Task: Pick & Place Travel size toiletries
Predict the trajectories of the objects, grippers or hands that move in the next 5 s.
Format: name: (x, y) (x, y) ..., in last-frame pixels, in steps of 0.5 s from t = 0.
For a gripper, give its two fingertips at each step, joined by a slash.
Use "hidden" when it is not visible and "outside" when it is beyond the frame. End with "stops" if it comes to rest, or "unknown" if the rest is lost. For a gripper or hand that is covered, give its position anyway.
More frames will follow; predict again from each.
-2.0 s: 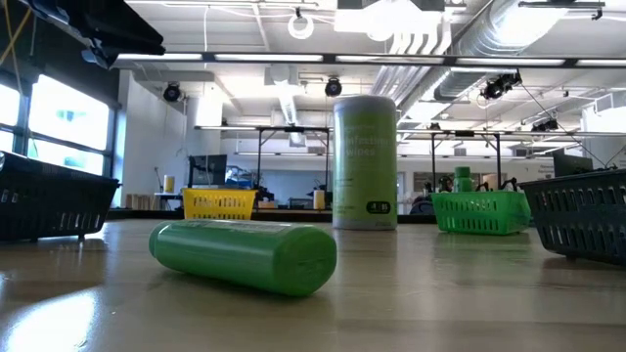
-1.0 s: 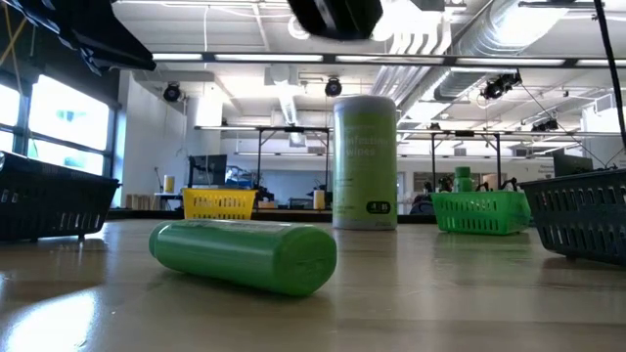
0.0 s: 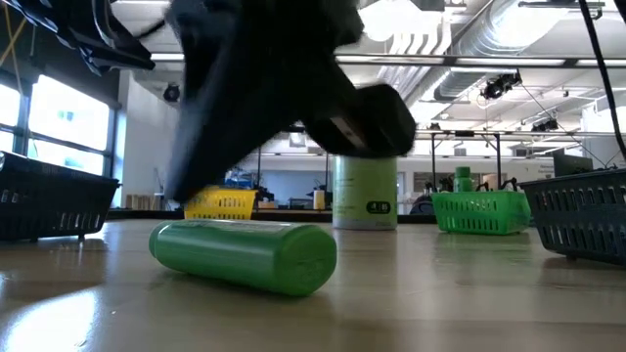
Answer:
green travel bottle: (243, 257) (280, 248) (341, 244) (367, 242) (383, 241) (393, 240) stops
robot's right gripper: (181, 180)/(181, 180) (212, 251)/(212, 251) (288, 251)/(288, 251) (338, 245)/(338, 245) (346, 225)/(346, 225) (349, 112)/(349, 112) (360, 114)/(373, 122) (331, 127)/(380, 134) (322, 174)/(375, 182) (351, 249)/(402, 246) (360, 253)/(399, 250)

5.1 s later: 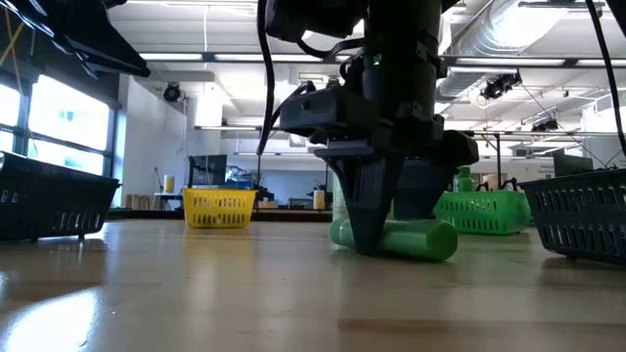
green travel bottle: (393, 239) (393, 238) (379, 213) (393, 101) (449, 80) (460, 108) (471, 155) (466, 172) (472, 181) (478, 189) (479, 191)
green capped bottle: (464, 198) (464, 198) (464, 198) (464, 198) (464, 198) (464, 198) (465, 198) (468, 202) (471, 207) (473, 213) (473, 214)
robot's right gripper: (363, 253)/(398, 251) (367, 252)/(394, 250) (359, 228)/(384, 229) (376, 113)/(398, 120) (439, 92)/(457, 91) (460, 116)/(474, 111) (465, 166)/(479, 162) (460, 177)/(476, 172) (472, 176)/(489, 171) (465, 178)/(495, 168) (466, 149)/(480, 148)

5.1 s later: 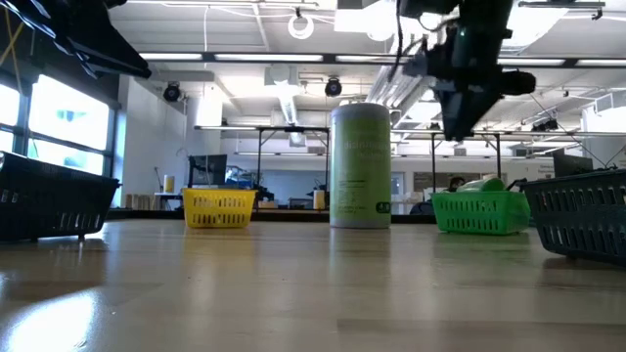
robot's left gripper: (151, 74)/(149, 67) (154, 70)/(151, 63) (164, 23)/(163, 22) (159, 13)/(159, 13) (155, 24)/(155, 24) stops
robot's right gripper: (455, 143)/(464, 143) (365, 81)/(365, 81) (330, 10)/(330, 11) outside outside outside outside outside outside (498, 23)/(498, 23) (497, 32)/(497, 32)

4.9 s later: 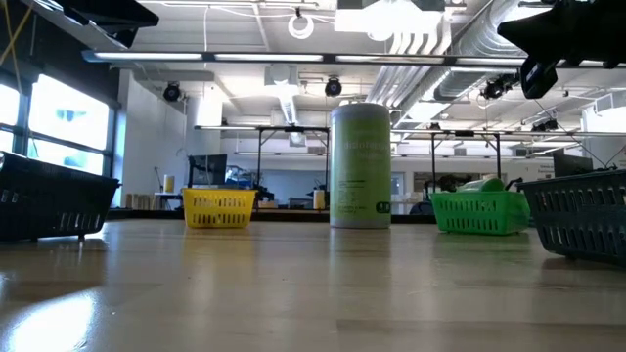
robot's left gripper: (158, 21)/(158, 21) (158, 20)/(158, 20) (134, 13)/(134, 13) (110, 1)/(110, 1) outside (124, 45)/(124, 45) (111, 80)/(111, 80) stops
robot's right gripper: (499, 30)/(499, 30) (490, 53)/(490, 53) (486, 93)/(486, 93) stops

